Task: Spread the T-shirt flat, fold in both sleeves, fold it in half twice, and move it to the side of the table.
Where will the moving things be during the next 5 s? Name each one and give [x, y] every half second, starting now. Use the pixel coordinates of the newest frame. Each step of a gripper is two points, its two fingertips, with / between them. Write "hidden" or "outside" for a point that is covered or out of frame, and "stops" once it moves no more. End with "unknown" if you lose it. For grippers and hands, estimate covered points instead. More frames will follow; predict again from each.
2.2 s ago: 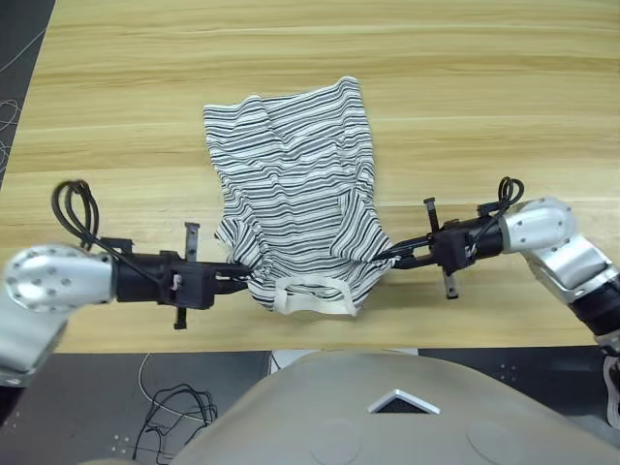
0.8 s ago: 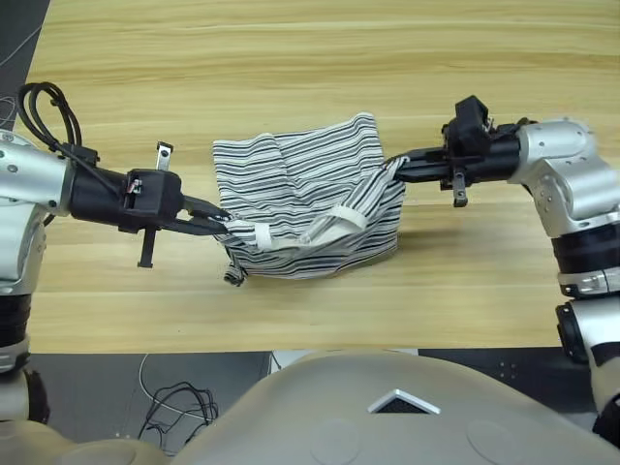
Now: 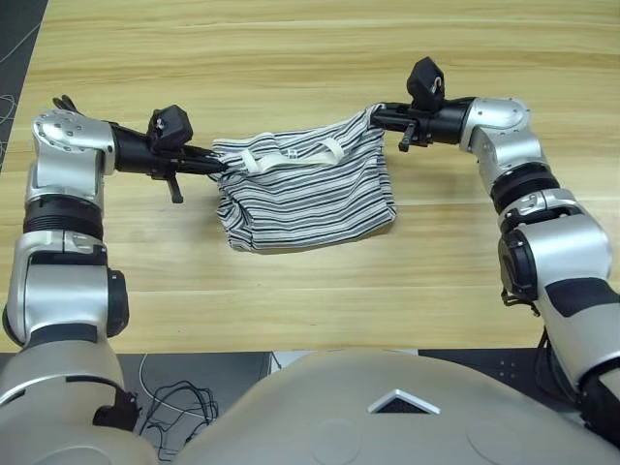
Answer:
striped T-shirt: [304, 186] [300, 182] [296, 178] [291, 178] [286, 181] [278, 177] [276, 175] [276, 175] [276, 175] [278, 174] [345, 215]
left gripper: [224, 159]/[229, 169] [229, 157]/[234, 171] [234, 156]/[240, 174] [229, 158]/[236, 173] [217, 162]/[225, 169] [208, 138]/[214, 131] [188, 105]/[191, 93] [171, 76]/[173, 61] [179, 66]/[178, 50] [184, 62]/[184, 45] [191, 56]/[189, 38]
right gripper: [373, 108]/[370, 118] [369, 109]/[363, 124] [365, 110]/[356, 130] [360, 136]/[354, 159] [355, 179]/[355, 202] [308, 186]/[308, 212] [295, 160]/[294, 180] [302, 125]/[300, 140] [347, 82]/[340, 103] [303, 153]/[303, 165] [365, 201]/[369, 218]

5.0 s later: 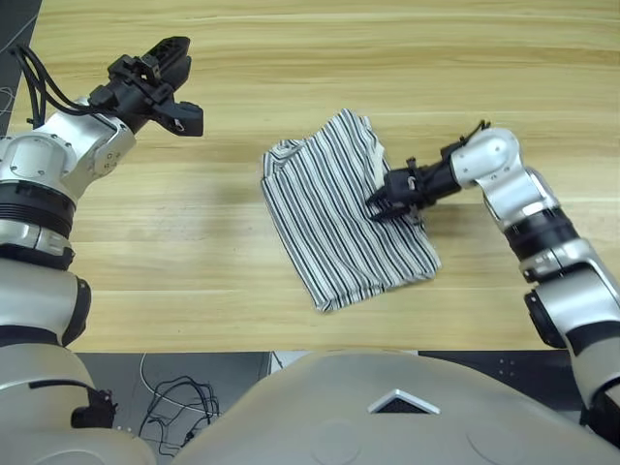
striped T-shirt: [345, 215] [347, 230] [347, 230] [347, 230] [347, 230] [346, 230] [342, 234] [339, 241] [329, 210] [328, 201] [327, 198]
left gripper: [191, 56]/[189, 38] [195, 78]/[190, 59] [279, 325]/[288, 289] [294, 330]/[310, 297] [312, 319]/[325, 291] [317, 312]/[326, 294] [310, 300]/[313, 292] [291, 273]/[294, 268] [276, 181]/[276, 197] [243, 137]/[250, 150] [214, 104]/[226, 115]
right gripper: [365, 201]/[369, 218] [362, 218]/[363, 234] [465, 260]/[454, 226] [441, 285]/[424, 261] [422, 284]/[408, 265] [414, 285]/[404, 272] [405, 295]/[399, 290] [410, 273]/[404, 267] [386, 165]/[382, 179] [396, 131]/[389, 146] [338, 143]/[334, 160]

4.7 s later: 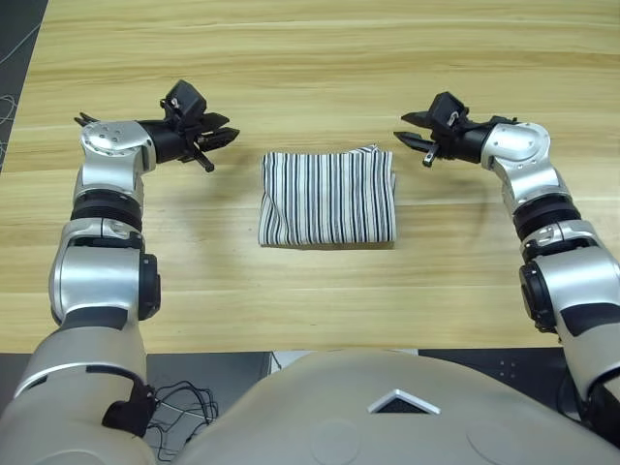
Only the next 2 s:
striped T-shirt: [327, 198] [327, 198] [453, 136] [524, 152] [581, 165]
left gripper: [230, 119]/[240, 131] [204, 94]/[217, 105] [206, 36]/[222, 46] [214, 67]/[231, 70] [221, 91]/[238, 88]
right gripper: [400, 117]/[392, 133] [296, 160]/[294, 178] [438, 113]/[434, 125] [378, 140]/[379, 138] [329, 162]/[335, 148]

